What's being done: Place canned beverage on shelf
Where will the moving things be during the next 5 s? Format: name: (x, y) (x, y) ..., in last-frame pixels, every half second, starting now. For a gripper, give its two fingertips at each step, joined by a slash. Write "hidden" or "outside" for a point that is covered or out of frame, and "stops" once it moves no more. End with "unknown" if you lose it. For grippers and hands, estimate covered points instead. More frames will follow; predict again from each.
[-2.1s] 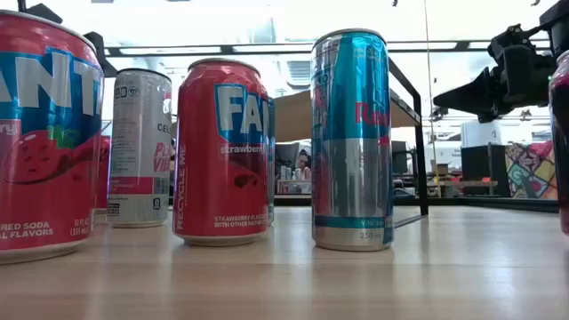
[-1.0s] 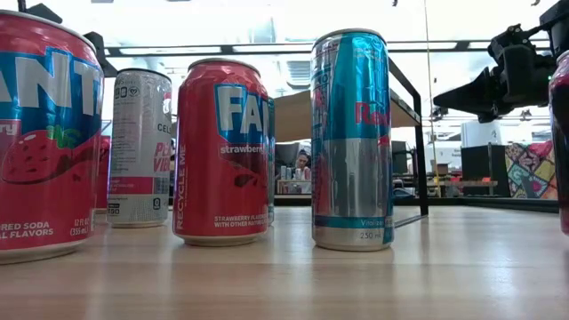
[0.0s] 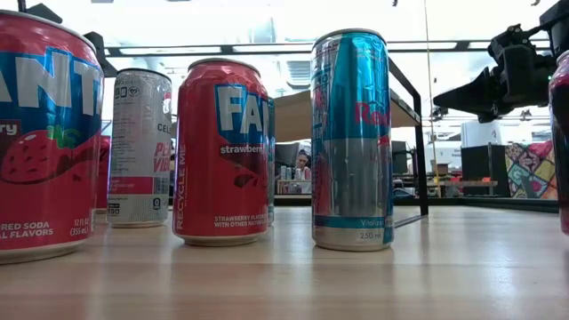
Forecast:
robot's left gripper: (88, 81)/(118, 74) (88, 81)/(118, 74) (121, 43)/(123, 7) outside (141, 57)/(151, 27) (132, 40)/(135, 11) (144, 50)/(147, 25) (138, 69)/(142, 50) (124, 74)/(142, 52) (131, 84)/(148, 69) (130, 96)/(148, 91)
robot's right gripper: (433, 115)/(433, 115) (433, 114)/(433, 114) (429, 78)/(429, 78) (433, 44)/(433, 44) (437, 59)/(437, 59) (427, 74)/(427, 74) stops

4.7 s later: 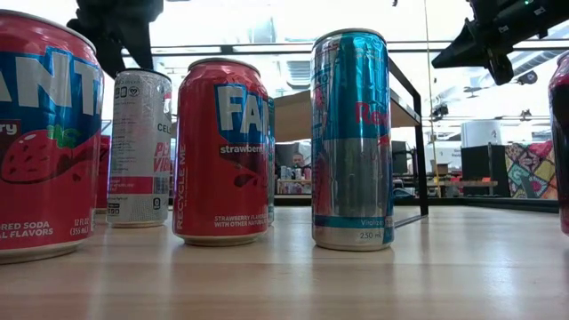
white Celsius can: hidden hidden hidden hidden hidden hidden hidden (145, 70) (176, 38) (204, 14) (231, 28)
robot's left gripper: (130, 88)/(149, 76) (130, 100)/(149, 98) (131, 106)/(150, 107) (128, 116)/(146, 120) (130, 117)/(143, 121) (128, 109)/(140, 110) (122, 85)/(133, 77) (126, 44)/(134, 33) outside outside (241, 3)/outside

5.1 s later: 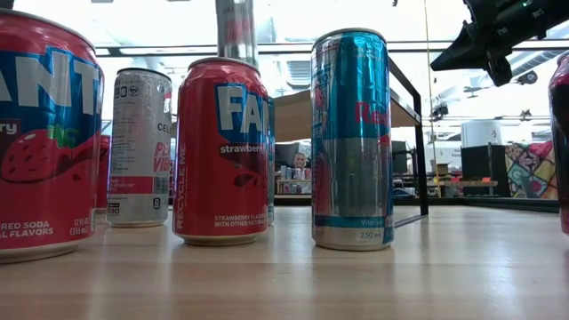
white Celsius can: (236, 31) (245, 47) (247, 52) (248, 55) (248, 56) stops
robot's left gripper: (240, 5)/outside (251, 25)/(233, 17) (253, 29)/(234, 20) (253, 28)/(233, 20) outside outside outside (226, 26)/(226, 26) (233, 38)/(233, 38) (236, 50)/(236, 50) (239, 55)/(239, 55)

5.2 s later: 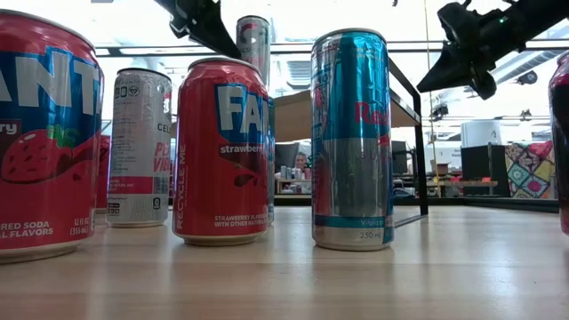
white Celsius can: (252, 60) (255, 64) (255, 64) (255, 64) (255, 64) (255, 64) (255, 64) (255, 66) (254, 67) (256, 69) (259, 72)
robot's left gripper: (238, 57)/(238, 57) (235, 63)/(235, 63) (238, 61)/(238, 61) (243, 70)/(243, 70) (250, 62)/(250, 62) (253, 59)/(253, 59) (256, 54)/(256, 54) (257, 67)/(257, 67) (240, 71)/(240, 71) (247, 77)/(247, 77) (247, 79)/(247, 79)
robot's right gripper: (417, 90)/(417, 90) (416, 93)/(416, 93) (413, 89)/(413, 89) (408, 81)/(408, 81) (403, 91)/(403, 91) (401, 95)/(401, 95) stops

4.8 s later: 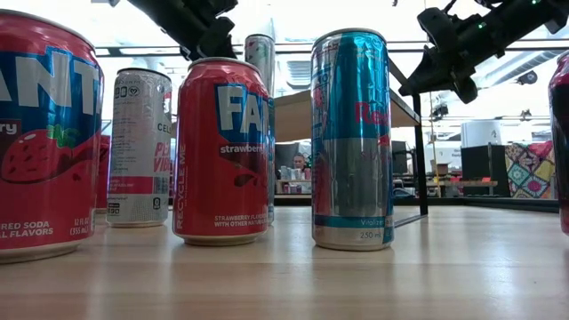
robot's left gripper: (247, 79)/(247, 79) (249, 83)/(249, 83) (250, 81)/(250, 81) (256, 76)/(256, 76) (247, 83)/(247, 83) (252, 87)/(252, 87) (252, 88)/(252, 88) (253, 93)/(253, 93) (256, 96)/(256, 96) stops

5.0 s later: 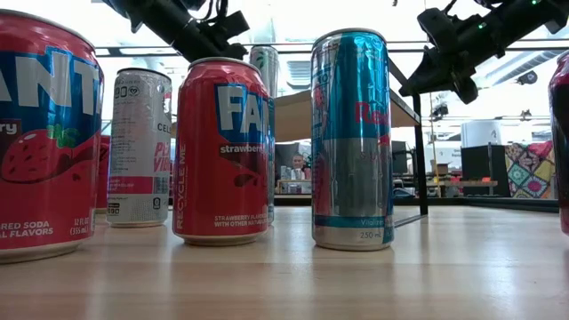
robot's left gripper: (256, 97)/(256, 97) (256, 97)/(256, 97) (257, 95)/(257, 95) (256, 93)/(256, 93) (248, 34)/(248, 34) outside outside outside outside outside outside
robot's right gripper: (399, 93)/(399, 93) (399, 93)/(399, 93) (399, 93)/(399, 93) (399, 93)/(399, 93) (387, 62)/(387, 62) (369, 3)/(369, 3) (355, 5)/(355, 6) (403, 4)/(403, 5) outside outside outside

